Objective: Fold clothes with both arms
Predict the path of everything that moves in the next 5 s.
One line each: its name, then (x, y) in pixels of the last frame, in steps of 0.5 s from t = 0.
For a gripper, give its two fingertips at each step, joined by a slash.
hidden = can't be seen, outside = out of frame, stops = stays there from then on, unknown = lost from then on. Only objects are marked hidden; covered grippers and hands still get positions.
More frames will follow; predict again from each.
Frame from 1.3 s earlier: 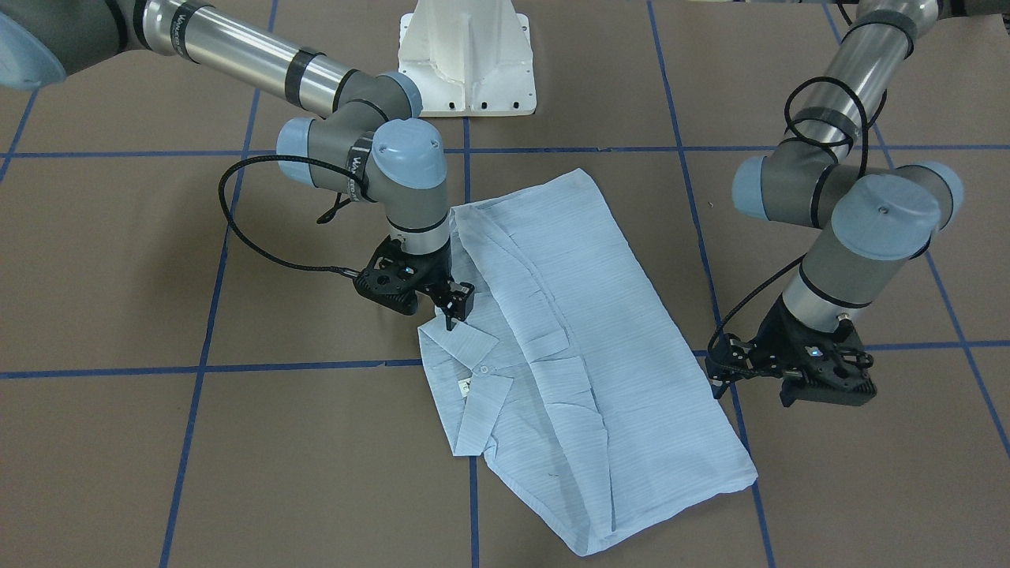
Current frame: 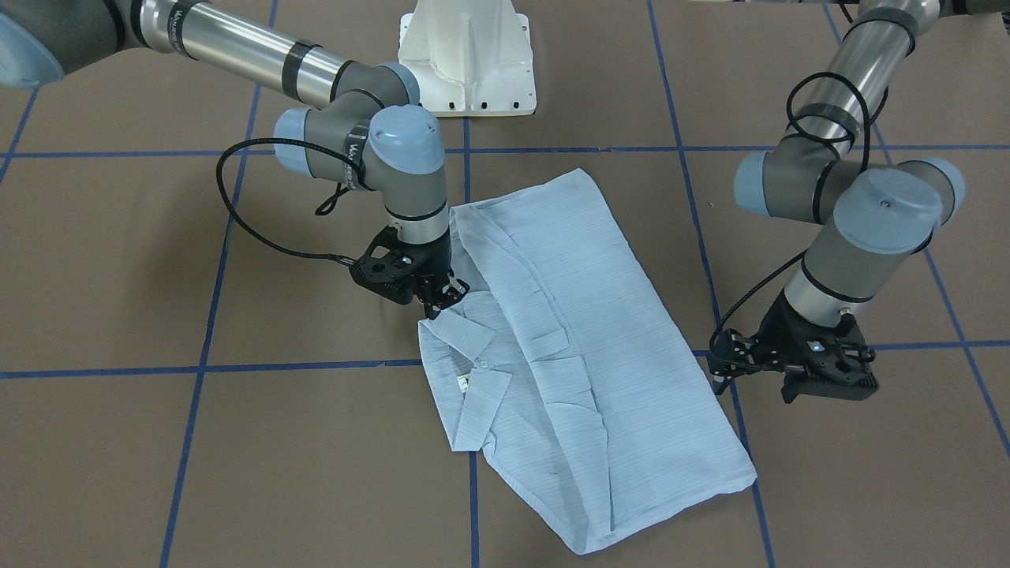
light blue shirt: (576, 369) (538, 356) (500, 343) (467, 331) stops
robot's right gripper: (432, 315)/(432, 315) (363, 254)/(363, 254) (336, 245)/(335, 245) (350, 247)/(312, 238) (416, 216)/(359, 215) (464, 206)/(413, 217) (475, 212)/(428, 226) (464, 211)/(419, 224) (454, 209)/(410, 221) (448, 208)/(403, 219) (422, 209)/(377, 222)

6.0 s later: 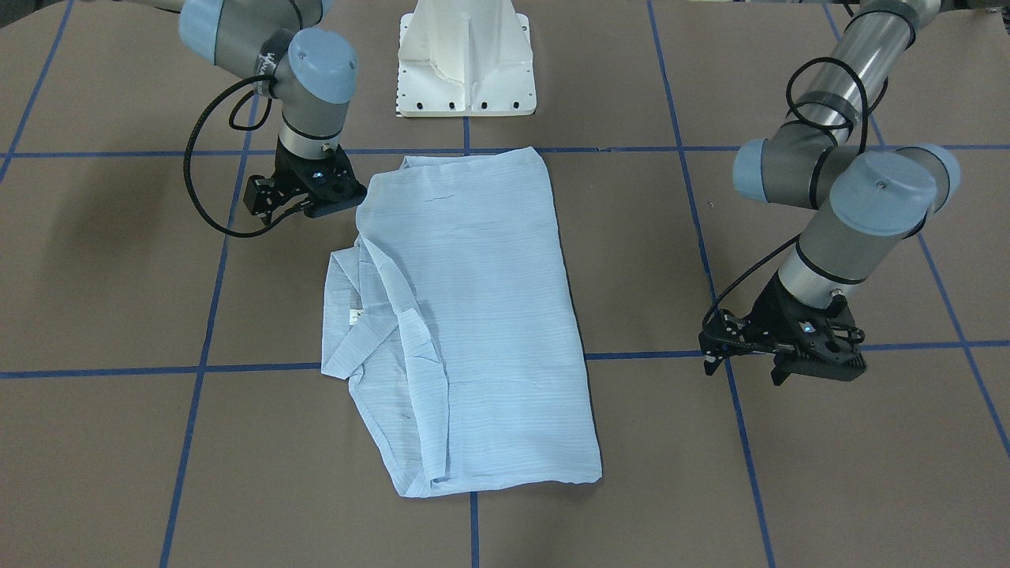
robot's left gripper: (770, 381)/(708, 370) (766, 378)/(705, 367) (766, 377)/(705, 367) (765, 377)/(704, 367) (764, 377)/(703, 367) (740, 361)/(681, 350) (648, 281)/(596, 268) (598, 213)/(550, 203) (574, 186)/(529, 180) (558, 179)/(524, 175) (535, 175)/(535, 175)
robot's right gripper: (319, 207)/(269, 222) (379, 236)/(328, 253) (410, 257)/(360, 274) (397, 273)/(348, 289) (315, 306)/(260, 328) (277, 316)/(215, 339) (304, 264)/(238, 274) (332, 218)/(273, 221) (330, 211)/(276, 216) stops

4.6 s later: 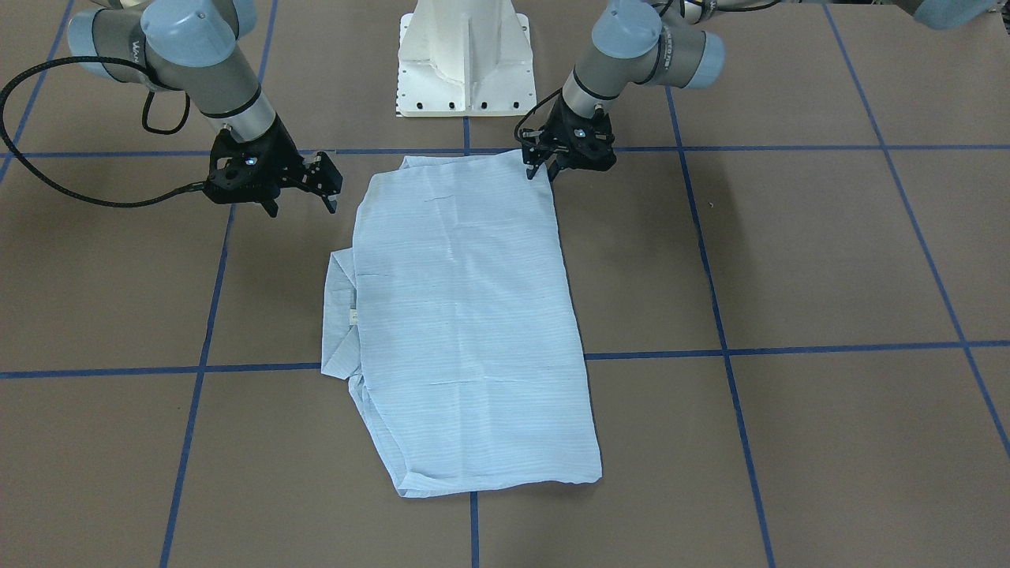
robot's left gripper: (553, 178)/(525, 175) (535, 175)/(535, 175) (549, 175)/(525, 172) (546, 169)/(519, 166) (536, 164)/(518, 162) (525, 161)/(524, 161) (524, 159)/(523, 159) stops
robot's right gripper: (332, 210)/(278, 214) (335, 208)/(282, 210) (339, 205)/(286, 208) (340, 205)/(287, 207) (340, 204)/(288, 207) (356, 194)/(307, 190) (395, 169)/(358, 151) (420, 163)/(389, 140) (423, 171)/(393, 147) (427, 178)/(398, 153) (430, 182)/(404, 158)

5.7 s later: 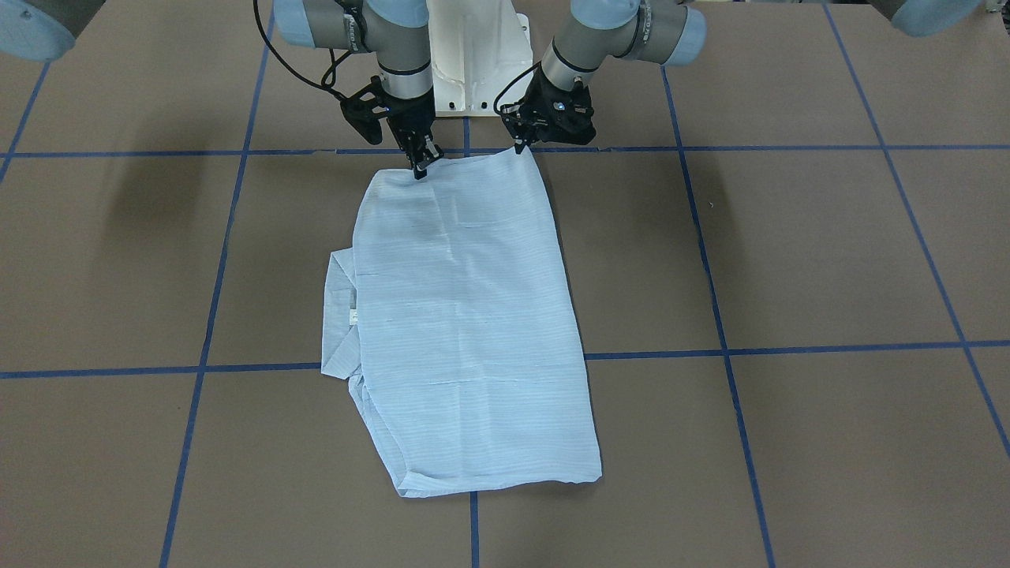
light blue shirt: (464, 330) (462, 290) (457, 251) (453, 241) (456, 263) (461, 282) (465, 297) (466, 306) stops
robot's left gripper: (519, 152)/(519, 152) (513, 119)/(513, 119) (518, 62)/(517, 62) (524, 84)/(523, 83) (542, 177)/(541, 177) (548, 269)/(548, 269) (557, 330)/(557, 330) (564, 355)/(564, 355) (573, 359)/(562, 359) (588, 347)/(535, 344) (578, 336)/(523, 332)
robot's right gripper: (419, 177)/(419, 176) (406, 144)/(405, 143) (391, 75)/(391, 74) (410, 104)/(409, 104) (414, 200)/(413, 199) (434, 300)/(433, 299) (434, 342)/(433, 341) (434, 346)/(433, 345) (438, 353)/(420, 346) (446, 357)/(389, 341) (442, 352)/(383, 341)

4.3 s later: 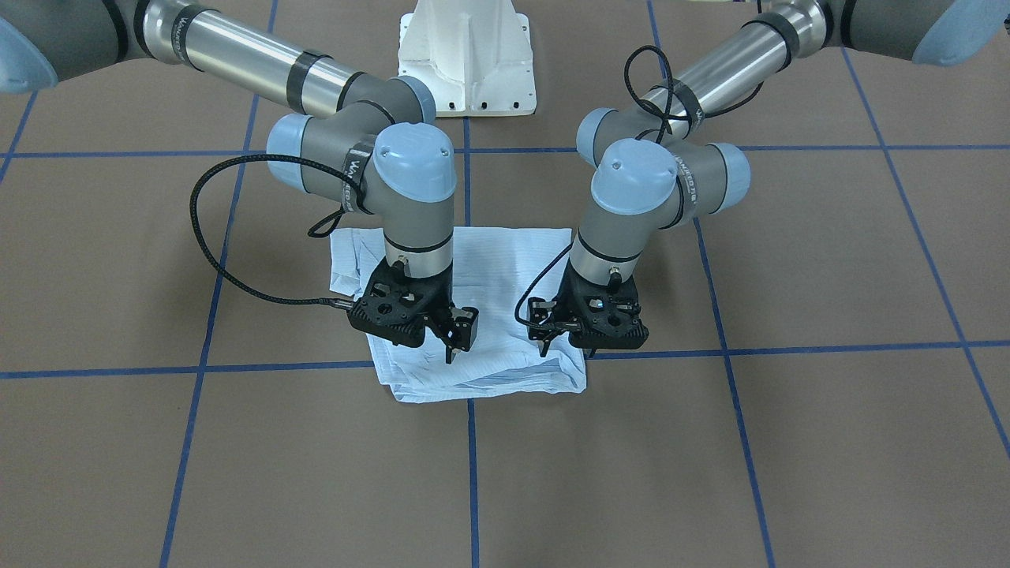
robot's left gripper: (584, 354)/(546, 353) (584, 340)/(527, 337) (581, 341)/(527, 337) (601, 378)/(544, 377) (603, 392)/(544, 392) (665, 337)/(601, 326) (749, 282)/(683, 262) (857, 259)/(789, 238) (994, 221)/(922, 205) outside/(1002, 171) outside
robot's right gripper: (445, 358)/(403, 344) (442, 354)/(383, 341) (442, 352)/(383, 340) (442, 352)/(383, 341) (416, 357)/(355, 350) (306, 352)/(238, 357) (164, 320)/(85, 335) (65, 271)/outside outside outside outside

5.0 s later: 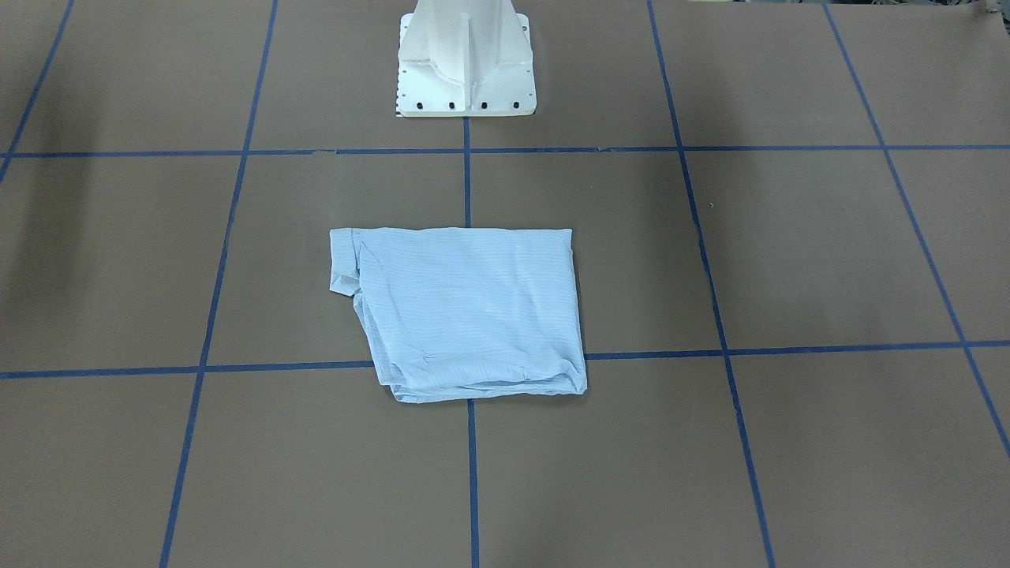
robot's left gripper: outside outside outside stops

